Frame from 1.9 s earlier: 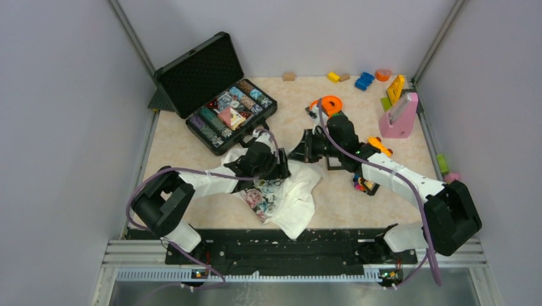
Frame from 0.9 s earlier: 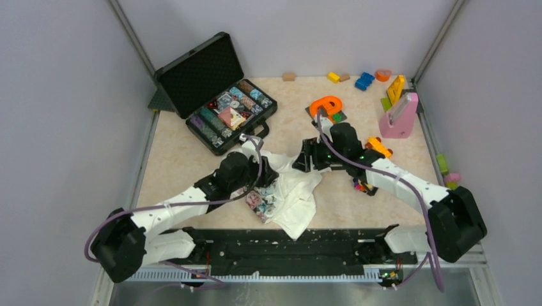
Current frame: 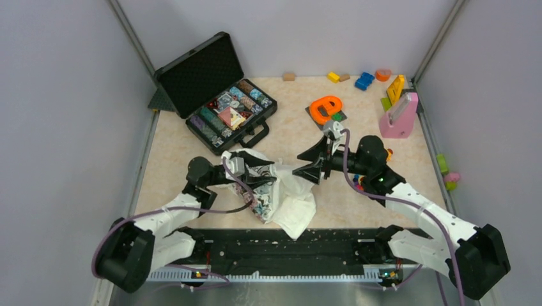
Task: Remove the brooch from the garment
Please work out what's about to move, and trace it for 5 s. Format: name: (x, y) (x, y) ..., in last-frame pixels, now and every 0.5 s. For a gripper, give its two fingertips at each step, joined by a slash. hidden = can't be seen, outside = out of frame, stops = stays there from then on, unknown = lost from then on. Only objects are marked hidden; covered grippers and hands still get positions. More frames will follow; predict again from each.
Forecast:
robot's left gripper: (275, 165)/(276, 177) (279, 172)/(277, 186) (283, 174)/(280, 187) (281, 156)/(282, 171) (282, 152)/(284, 167) (275, 145)/(282, 173) (278, 150)/(282, 155) (276, 159)/(278, 163) (279, 164)/(279, 164) (269, 155)/(270, 155) (233, 133)/(233, 133)
robot's right gripper: (293, 170)/(297, 157) (289, 170)/(292, 160) (281, 180)/(282, 168) (285, 158)/(284, 157) (280, 157)/(278, 157) (283, 152)/(283, 151) (282, 159)/(282, 158) (279, 164)/(280, 162) (280, 165)/(280, 164) (281, 167)/(286, 156) (282, 162)/(290, 151)

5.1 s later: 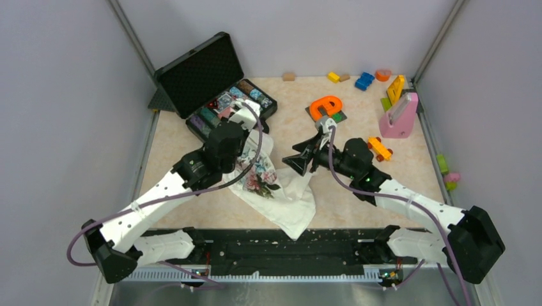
white floral-print garment: (269, 183) (273, 179) (278, 185) (279, 190) (280, 191) stops
small round brooch: hidden hidden hidden (285, 157) (286, 165) (287, 164) (289, 166) (289, 168) (289, 168) (290, 171) (288, 177)
robot's left gripper: (234, 124)/(234, 125) (271, 128)/(271, 129) (272, 132)/(272, 132) (282, 156)/(282, 156) (283, 165)/(283, 165) (284, 163)/(284, 163) (287, 165)/(287, 165) (288, 170)/(288, 170) (287, 168)/(288, 168) (288, 170)/(288, 171) (289, 181)/(289, 181)
robot's right gripper: (283, 158)/(291, 147) (281, 152)/(290, 136) (280, 161)/(281, 160) (292, 172)/(300, 152) (290, 169)/(292, 157) (288, 170)/(287, 165) (287, 171)/(287, 170) (285, 175)/(285, 174) (283, 175)/(283, 173) (286, 178)/(286, 177) (287, 187)/(287, 184)

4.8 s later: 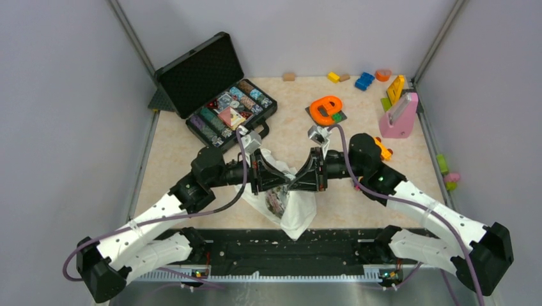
small round brooch: (290, 177) (282, 178) (279, 170) (279, 168) (279, 169) (278, 174) (276, 177) (275, 178) stops
robot's left gripper: (290, 180)/(290, 180) (278, 178)/(278, 178) (278, 172)/(278, 172) (278, 171)/(278, 171) (278, 171)/(278, 171) (276, 179)/(277, 180) (277, 182)/(278, 184) (276, 183)/(276, 183) stops
robot's right gripper: (287, 186)/(287, 184) (289, 182)/(290, 168) (285, 169)/(286, 162) (283, 169)/(283, 166) (281, 170)/(281, 170) (279, 174)/(279, 174) (280, 177)/(280, 177) (279, 179)/(279, 174) (278, 181)/(277, 176) (276, 180)/(276, 180) (272, 180)/(272, 179)

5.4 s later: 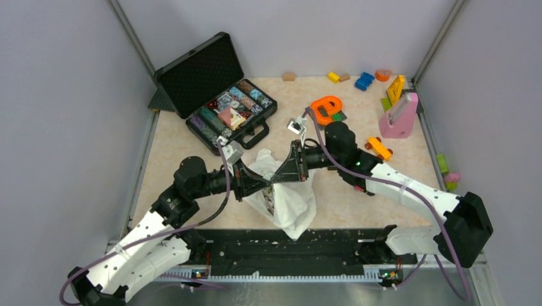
robot's left gripper: (272, 183)/(272, 183) (273, 179)/(273, 179) (266, 169)/(266, 169) (267, 170)/(267, 170) (272, 177)/(272, 177) stops
robot's right gripper: (270, 180)/(270, 179) (273, 184)/(275, 177) (284, 190)/(288, 179) (277, 181)/(282, 171) (276, 177)/(278, 170) (275, 175)/(277, 169) (277, 171)/(278, 168) (278, 172)/(279, 168) (278, 174)/(279, 170) (274, 174)/(275, 171) (277, 175)/(280, 167)

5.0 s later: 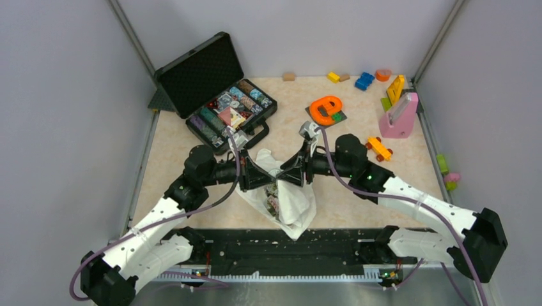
robot's left gripper: (275, 178)/(275, 178) (274, 176)/(274, 176) (275, 179)/(275, 179) (264, 177)/(264, 177) (274, 175)/(274, 175) (278, 176)/(278, 176) (279, 177)/(279, 177) (278, 177)/(278, 177) (278, 179)/(278, 179) (276, 182)/(276, 182) (272, 179)/(272, 179)
robot's right gripper: (276, 175)/(280, 168) (284, 189)/(287, 178) (285, 169)/(285, 169) (302, 159)/(302, 159) (289, 186)/(294, 172) (287, 180)/(287, 169) (281, 180)/(280, 170) (278, 175)/(278, 171) (277, 176)/(277, 175) (275, 177)/(275, 177) (273, 173)/(273, 172)

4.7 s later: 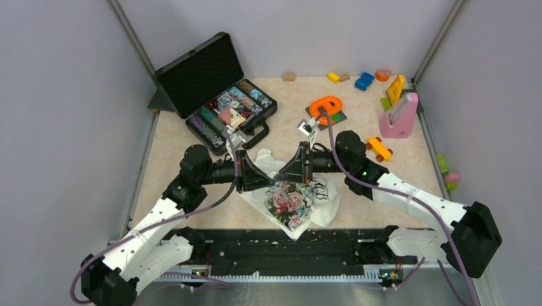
white floral-print garment: (287, 194) (287, 194) (287, 194) (287, 194) (263, 183) (243, 178) stops
small round brooch: (273, 175) (269, 172) (269, 168) (267, 160) (261, 157) (255, 154) (270, 154) (281, 159) (283, 165) (285, 171) (287, 177)
robot's left gripper: (275, 182)/(275, 182) (271, 177)/(271, 177) (269, 174)/(269, 174) (268, 162)/(268, 162) (261, 161)/(261, 161) (256, 158)/(256, 158) (270, 157)/(270, 157) (281, 159)/(281, 159) (283, 163)/(283, 163) (284, 157)/(288, 183) (284, 158)/(291, 186)
robot's right gripper: (274, 176)/(275, 176) (274, 170)/(274, 170) (282, 166)/(288, 161) (312, 161)/(331, 165) (292, 191)/(297, 190) (241, 146)/(259, 141) (290, 148)/(304, 151) (286, 155)/(295, 162) (285, 160)/(287, 162) (291, 170)/(291, 170) (290, 175)/(290, 175)

